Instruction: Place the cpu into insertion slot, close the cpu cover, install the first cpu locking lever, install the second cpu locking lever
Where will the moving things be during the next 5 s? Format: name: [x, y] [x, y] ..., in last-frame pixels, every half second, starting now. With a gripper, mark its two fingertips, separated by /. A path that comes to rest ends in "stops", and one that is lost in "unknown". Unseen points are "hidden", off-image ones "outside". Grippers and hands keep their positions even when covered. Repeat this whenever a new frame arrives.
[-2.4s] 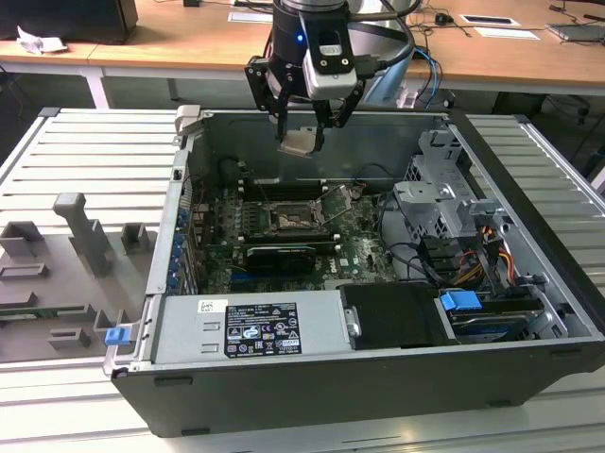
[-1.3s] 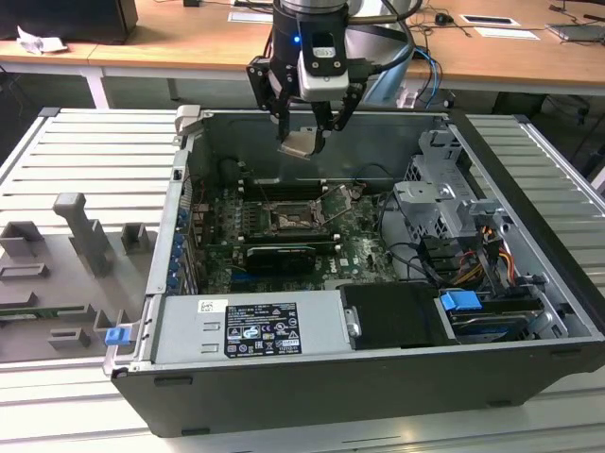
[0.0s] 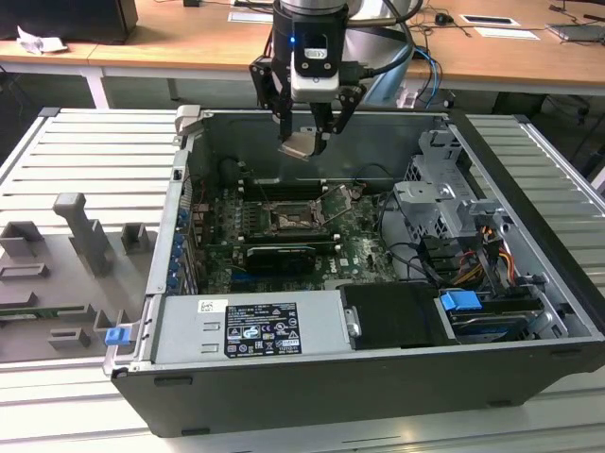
square silver CPU chip: [300, 145] [300, 146] [301, 146] [301, 146] [301, 147] [302, 147] [302, 148] [302, 151] [303, 153] stops
gripper: [317, 156]/[288, 146] [317, 157]/[288, 146] [317, 158]/[289, 146] [317, 159]/[290, 146] [317, 159]/[291, 146] [317, 160]/[292, 146] [317, 162]/[293, 147] [317, 164]/[294, 149] [316, 167]/[294, 152] stops

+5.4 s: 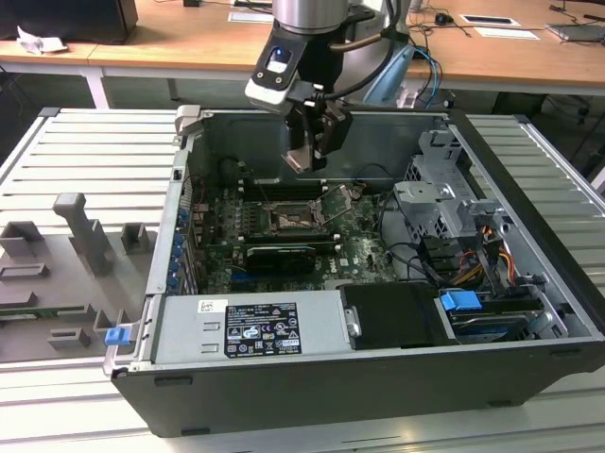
square silver CPU chip: [303, 159] [303, 161] [303, 163] [303, 165] [303, 169] [303, 171] [303, 174] [303, 178] [302, 180] stops
gripper: [315, 173]/[298, 155] [315, 175]/[299, 156] [314, 178]/[301, 158] [313, 181]/[303, 161] [312, 185]/[303, 165] [311, 187]/[303, 167] [311, 189]/[304, 168] [310, 191]/[305, 171] [309, 195]/[304, 174] stops

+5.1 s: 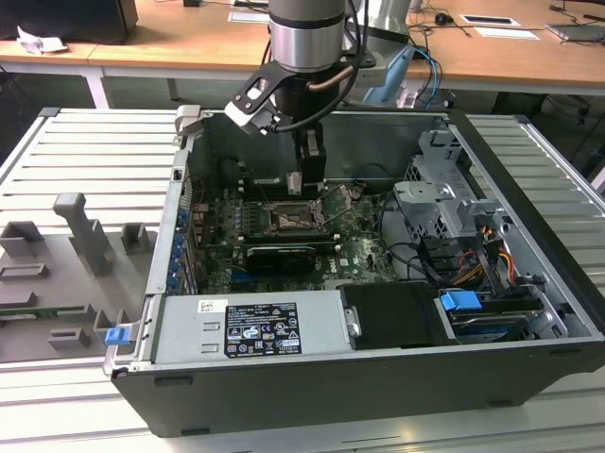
square silver CPU chip: [302, 183] [301, 186] [301, 188] [301, 191] [301, 195] [301, 198] [301, 199] [301, 201] [301, 202] stops
gripper: [308, 199]/[305, 179] [308, 201]/[305, 181] [308, 204]/[304, 184] [307, 208]/[304, 187] [307, 211]/[304, 190] [306, 214]/[304, 193] [306, 216]/[303, 195] [306, 217]/[303, 196] [306, 218]/[303, 197] stops

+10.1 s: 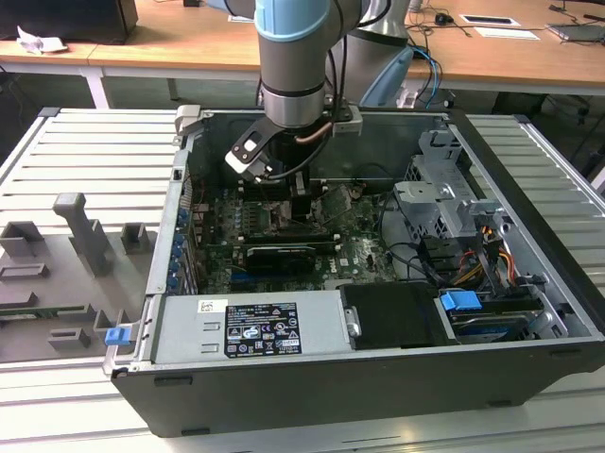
gripper: [298, 225]/[295, 206] [296, 227]/[293, 208] [296, 229]/[293, 210] [296, 230]/[293, 211] [296, 230]/[293, 211] [297, 231]/[293, 209] [297, 229]/[293, 206] [297, 224]/[294, 207] [295, 215]/[295, 214] stops

